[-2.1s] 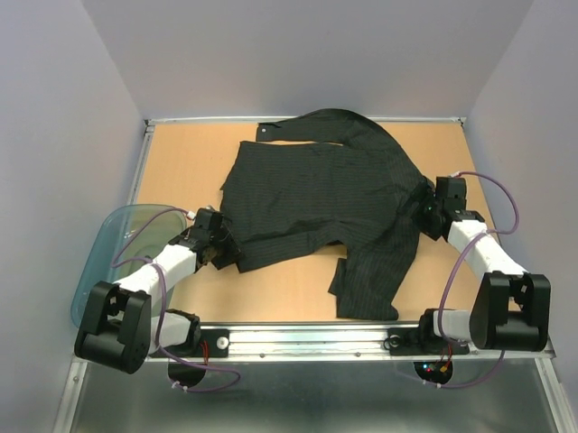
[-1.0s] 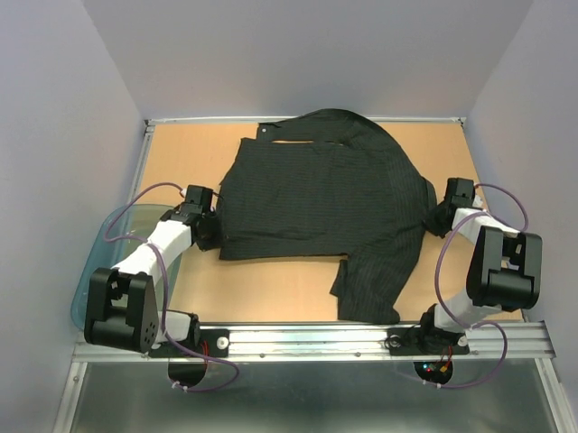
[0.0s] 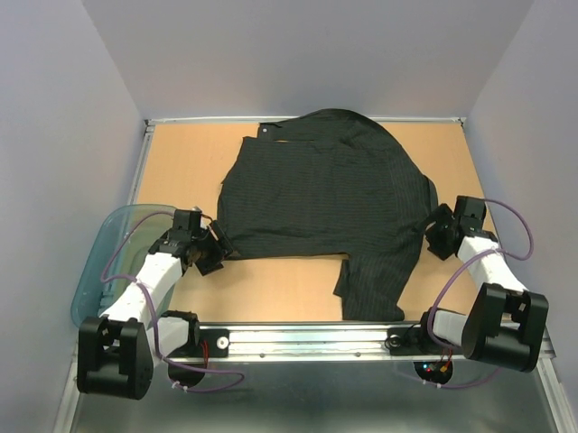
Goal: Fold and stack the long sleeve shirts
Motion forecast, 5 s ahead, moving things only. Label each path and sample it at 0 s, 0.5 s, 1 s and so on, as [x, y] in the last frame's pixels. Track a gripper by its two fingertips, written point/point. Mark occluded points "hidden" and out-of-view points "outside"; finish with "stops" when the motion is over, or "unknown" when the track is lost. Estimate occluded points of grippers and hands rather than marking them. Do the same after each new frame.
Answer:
robot's left gripper: [222, 265]/[238, 252] [222, 265]/[237, 253] [222, 263]/[237, 251] [223, 263]/[236, 251] [221, 260]/[229, 253] [223, 260]/[223, 260] [218, 246]/[218, 246] [223, 223]/[225, 222] [220, 211]/[236, 202] [220, 205]/[237, 195] [224, 236]/[238, 228]
robot's right gripper: [413, 229]/[427, 246] [409, 241]/[420, 254] [421, 252]/[421, 252] [424, 250]/[424, 250] [423, 244]/[423, 244] [422, 243]/[422, 243] [427, 236]/[427, 236] [427, 229]/[428, 229] [427, 217]/[434, 223] [425, 210]/[438, 221] [407, 220]/[424, 236]

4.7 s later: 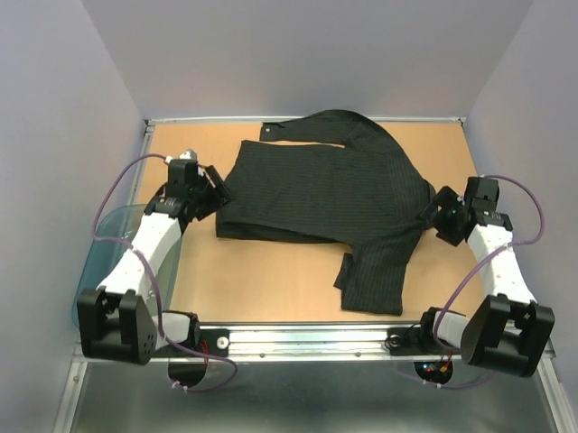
dark pinstriped long sleeve shirt: [340, 198] [340, 198] [339, 195] [339, 193] [339, 191] [339, 191] [339, 191] [339, 191] [338, 187] stops
robot's left gripper: [217, 208]/[234, 197] [231, 233]/[243, 225] [239, 226]/[250, 219] [240, 229]/[251, 221] [238, 232]/[249, 224] [238, 232]/[249, 225] [234, 231]/[246, 224] [233, 232]/[245, 225] [233, 235]/[246, 228] stops
robot's right gripper: [417, 217]/[435, 233] [401, 227]/[418, 241] [401, 240]/[417, 256] [399, 253]/[401, 255] [407, 210]/[407, 210] [401, 195]/[414, 212] [397, 248]/[417, 270] [393, 261]/[405, 277] [407, 209]/[407, 209] [376, 130]/[386, 141] [409, 182]/[425, 193]

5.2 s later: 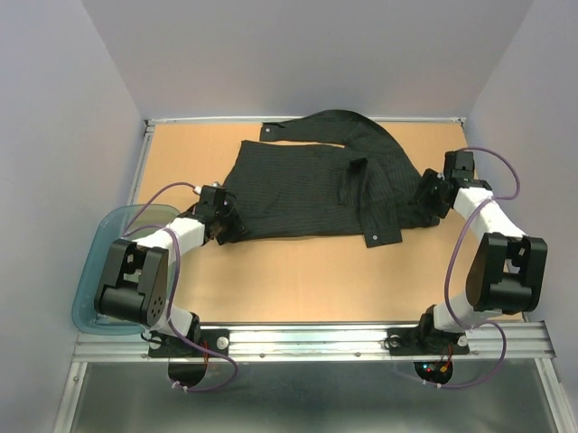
dark pinstriped long sleeve shirt: [336, 183] [336, 183] [336, 183] [336, 184] [337, 187] [337, 191] [337, 192] [336, 192] [337, 194] stops
robot's left gripper: [236, 236]/[248, 230] [235, 235]/[247, 229] [234, 235]/[247, 229] [233, 235]/[245, 229] [232, 235]/[244, 228] [231, 235]/[243, 228] [222, 233]/[238, 225] [226, 241]/[240, 232] [219, 243]/[233, 233] [265, 223]/[280, 218] [268, 232]/[281, 225]
robot's right gripper: [411, 203]/[426, 211] [408, 204]/[423, 209] [407, 203]/[413, 205] [426, 207]/[426, 207] [426, 230]/[426, 230] [434, 250]/[438, 253] [420, 216]/[430, 226] [407, 236]/[413, 244] [426, 237]/[433, 247] [390, 211]/[399, 220] [295, 242]/[303, 245]

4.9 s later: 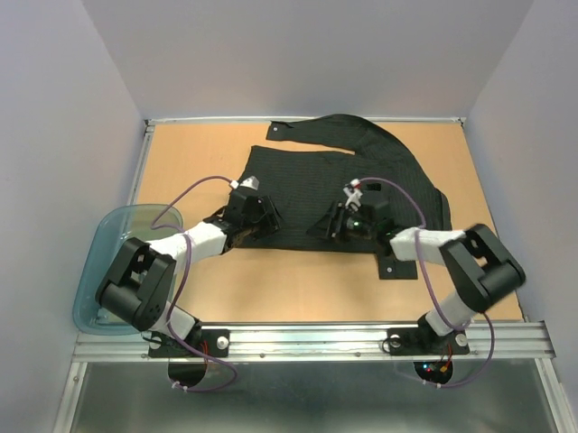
robot's left gripper: [272, 230]/[286, 224] [255, 235]/[265, 226] [252, 238]/[263, 229] [271, 240]/[284, 234] [260, 241]/[274, 234] [278, 229]/[302, 230] [303, 233]/[327, 244] [319, 232]/[341, 249] [333, 232]/[353, 253] [364, 246]/[379, 272] [367, 245]/[378, 268]
robot's right gripper: [306, 232]/[314, 235] [301, 243]/[309, 246] [323, 232]/[331, 235] [320, 236]/[329, 241] [339, 227]/[354, 233] [382, 240]/[405, 250] [398, 262]/[412, 272] [397, 267]/[412, 278] [398, 267]/[398, 267] [389, 239]/[389, 239] [384, 236]/[384, 236]

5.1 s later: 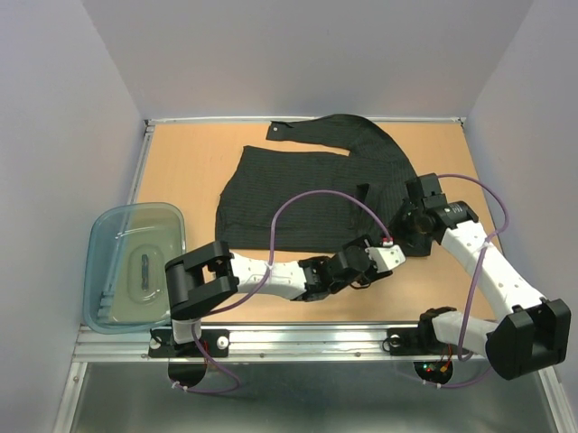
robot's left gripper: [368, 244]/[378, 263] [372, 248]/[372, 248] [340, 200]/[340, 200] [330, 159]/[330, 159] [335, 153]/[335, 153] [325, 144]/[325, 144] [303, 172]/[303, 172] [277, 181]/[287, 199] [247, 186]/[277, 191] [252, 223]/[278, 217] [254, 229]/[280, 223]
robot's right gripper: [383, 236]/[383, 236] [381, 236]/[381, 236] [387, 195]/[403, 206] [392, 211]/[403, 217] [378, 222]/[383, 225] [385, 222]/[387, 225] [387, 222]/[390, 226] [389, 220]/[392, 223] [373, 210]/[384, 216] [312, 183]/[319, 182] [296, 193]/[303, 191]

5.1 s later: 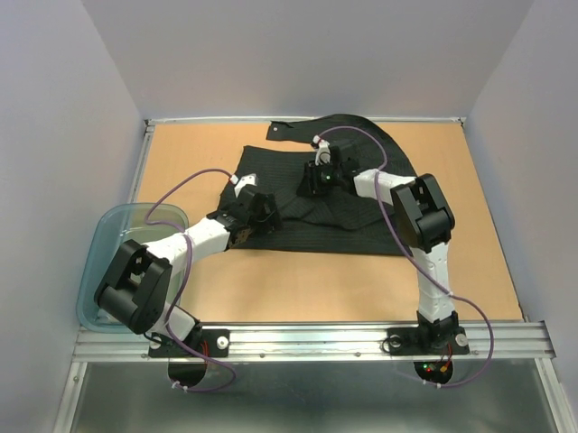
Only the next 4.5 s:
robot's left gripper: [254, 229]/[280, 223] [253, 230]/[278, 224] [243, 222]/[266, 209] [240, 234]/[261, 219] [249, 241]/[269, 229] [255, 241]/[270, 233] [263, 238]/[267, 236] [260, 223]/[260, 223] [248, 211]/[248, 211] [244, 203]/[244, 203]
robot's right gripper: [296, 193]/[302, 191] [294, 195]/[294, 195] [281, 205]/[281, 205] [277, 247]/[279, 245] [303, 223]/[319, 216] [347, 213]/[372, 214] [363, 214]/[387, 220] [384, 223]/[402, 234] [391, 230]/[407, 243] [391, 229]/[408, 243]

